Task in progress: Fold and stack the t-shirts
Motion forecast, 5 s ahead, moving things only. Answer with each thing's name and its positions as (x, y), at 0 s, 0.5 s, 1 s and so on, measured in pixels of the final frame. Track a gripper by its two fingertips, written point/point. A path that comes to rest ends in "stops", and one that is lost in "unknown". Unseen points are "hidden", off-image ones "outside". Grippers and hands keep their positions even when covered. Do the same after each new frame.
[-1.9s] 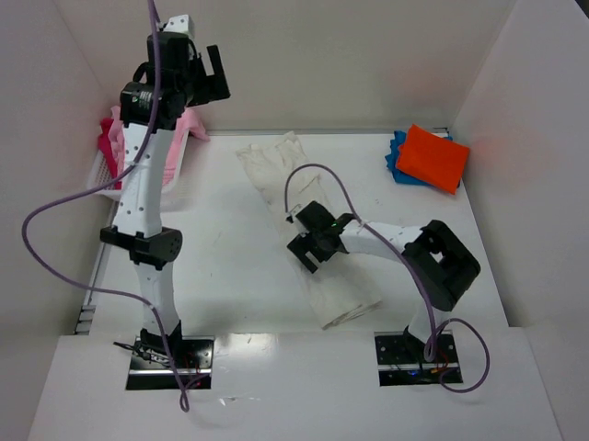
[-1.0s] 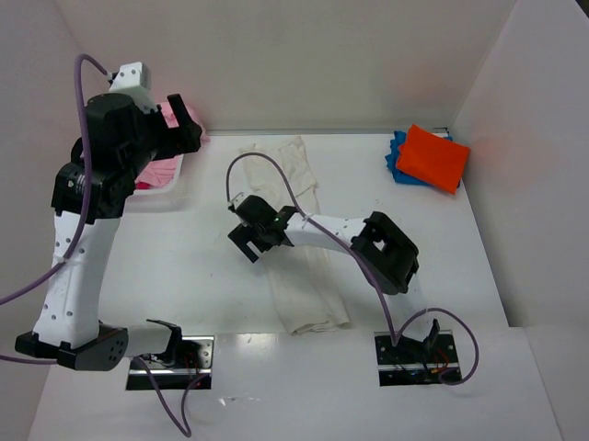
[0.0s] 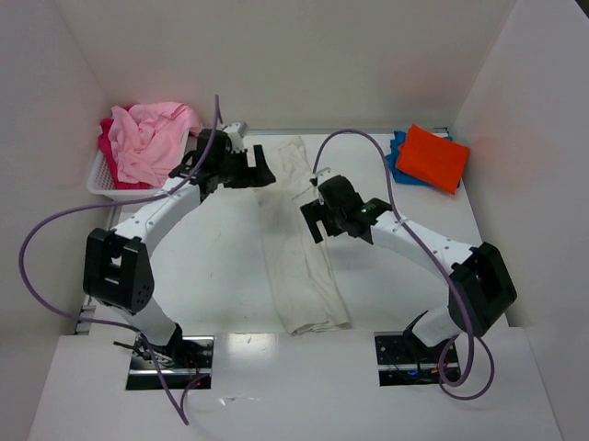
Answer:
white t-shirt: (297, 235) (297, 235) (297, 235) (291, 234) (285, 230) stops
robot's left gripper: (250, 180)/(275, 179) (263, 201)/(286, 201) (233, 188)/(257, 183) (221, 176)/(245, 170) (216, 177)/(240, 170) (223, 183)/(245, 176) (234, 169)/(257, 163) (234, 167)/(257, 161) (234, 170)/(255, 164) stops
robot's right gripper: (316, 231)/(343, 218) (310, 257)/(336, 247) (297, 287)/(321, 272) (284, 287)/(308, 271) (264, 273)/(289, 259) (296, 207)/(324, 203) (304, 179)/(328, 176) (307, 151)/(327, 151) (300, 160)/(317, 162) (297, 158)/(312, 159) (296, 158)/(302, 159)

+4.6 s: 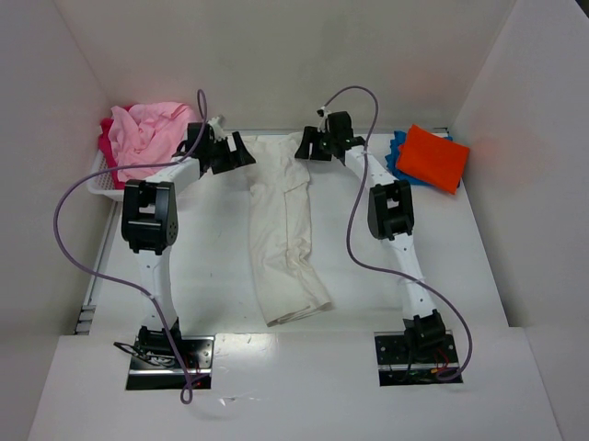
robot's left gripper: (235, 167)/(254, 161) (232, 170)/(252, 164) (234, 171)/(253, 165) (235, 173)/(254, 168) (234, 173)/(254, 168) (234, 171)/(253, 166) (234, 172)/(253, 168) (237, 176)/(256, 172) (256, 209)/(277, 209) (254, 255)/(278, 253) (245, 282)/(270, 277)
robot's right gripper: (295, 157)/(308, 158) (299, 159)/(302, 159) (318, 155)/(320, 155) (310, 152)/(325, 154) (295, 158)/(305, 158) (303, 160)/(303, 160) (314, 160)/(314, 160) (310, 153)/(331, 154) (322, 178)/(347, 179) (314, 250)/(337, 253) (316, 293)/(336, 297)

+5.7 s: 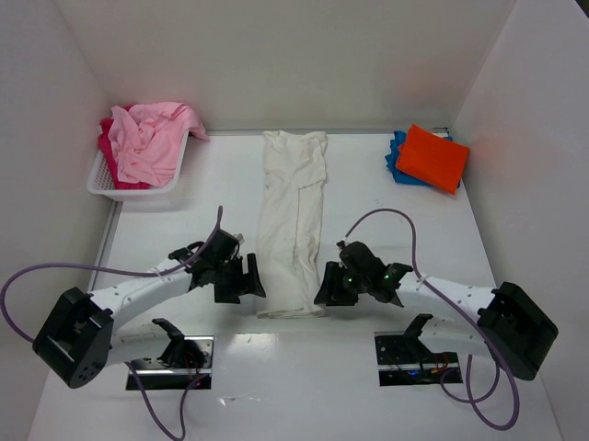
white t-shirt: (292, 225) (291, 227) (293, 229) (293, 229) (293, 229) (293, 226) (294, 211) (294, 197) (293, 191) (294, 188) (295, 186)
robot's left gripper: (241, 301)/(264, 295) (244, 301)/(268, 295) (246, 306)/(267, 301) (249, 316)/(266, 310) (250, 314)/(267, 306) (258, 311)/(258, 311) (267, 281)/(267, 281) (263, 235)/(263, 235) (264, 201)/(264, 201) (269, 189)/(269, 189) (258, 182)/(272, 179)
robot's right gripper: (315, 301)/(325, 303) (312, 313)/(312, 313) (316, 315)/(317, 315) (317, 315)/(318, 315) (318, 316)/(318, 316) (318, 315)/(318, 315) (313, 285)/(313, 285) (323, 235)/(323, 235) (321, 195)/(321, 195) (321, 192)/(321, 192) (321, 181)/(325, 183)

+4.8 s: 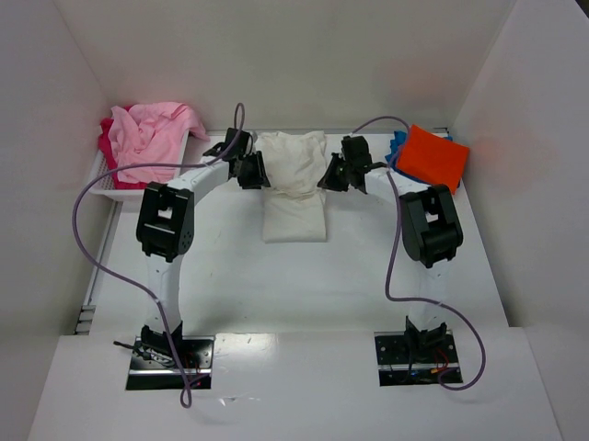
robot's left gripper: (261, 187)/(269, 186) (255, 177)/(275, 172) (266, 161)/(266, 161) (281, 190)/(281, 190) (278, 175)/(278, 175) (267, 177)/(270, 176) (256, 138)/(256, 138) (285, 191)/(285, 191) (279, 190)/(279, 190) (267, 182)/(267, 182) (256, 172)/(274, 168)
robot's right gripper: (320, 185)/(320, 185) (329, 169)/(339, 174) (321, 171)/(321, 171) (305, 194)/(305, 194) (304, 179)/(304, 179) (318, 176)/(318, 176) (338, 134)/(338, 134) (311, 193)/(311, 193) (315, 192)/(315, 192) (327, 179)/(327, 179) (331, 169)/(349, 173)

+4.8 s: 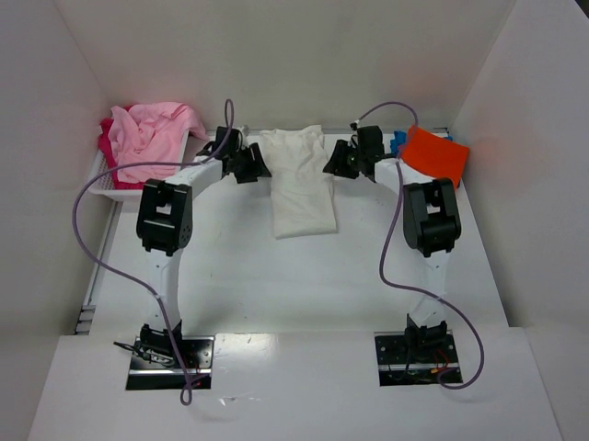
white t-shirt: (300, 182) (300, 182) (300, 182) (300, 182) (297, 187) (292, 201) (285, 212) (281, 215) (281, 215) (281, 212) (282, 209)
robot's left gripper: (258, 179)/(271, 175) (268, 209)/(286, 206) (270, 233)/(285, 228) (278, 230)/(283, 228) (277, 234)/(277, 234) (265, 237)/(265, 237) (258, 226)/(258, 226) (254, 210)/(254, 210) (250, 203)/(250, 203) (244, 190)/(249, 186) (236, 181)/(249, 173)
robot's right gripper: (325, 171)/(334, 173) (337, 206)/(354, 210) (333, 225)/(347, 229) (331, 227)/(334, 228) (328, 233)/(328, 233) (327, 230)/(327, 230) (328, 221)/(328, 221) (317, 196)/(317, 196) (307, 182)/(307, 182) (308, 180)/(308, 180) (305, 165)/(325, 170)

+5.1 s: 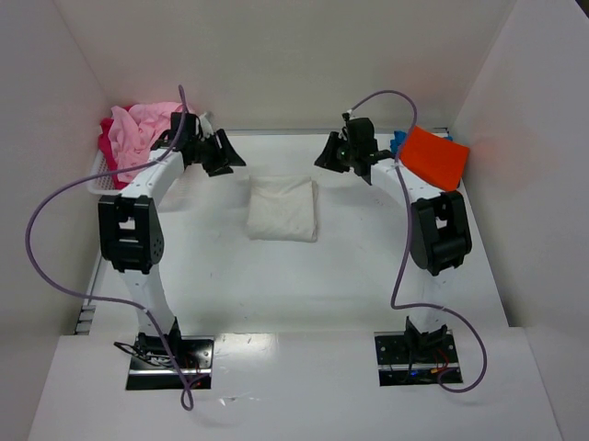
robot's left gripper: (234, 171)/(245, 164) (258, 179)/(258, 179) (260, 180)/(260, 180) (252, 183)/(259, 179) (235, 161)/(252, 154) (265, 199)/(265, 199) (261, 222)/(261, 222) (242, 229)/(255, 225) (233, 204)/(254, 198) (223, 199)/(245, 191) (213, 192)/(235, 184)
robot's right gripper: (316, 163)/(320, 165) (296, 183)/(296, 183) (291, 188)/(291, 188) (305, 181)/(305, 181) (308, 165)/(316, 167) (309, 187)/(309, 187) (299, 209)/(299, 209) (313, 200)/(317, 202) (309, 203)/(328, 208) (299, 201)/(319, 207) (299, 203)/(309, 207)

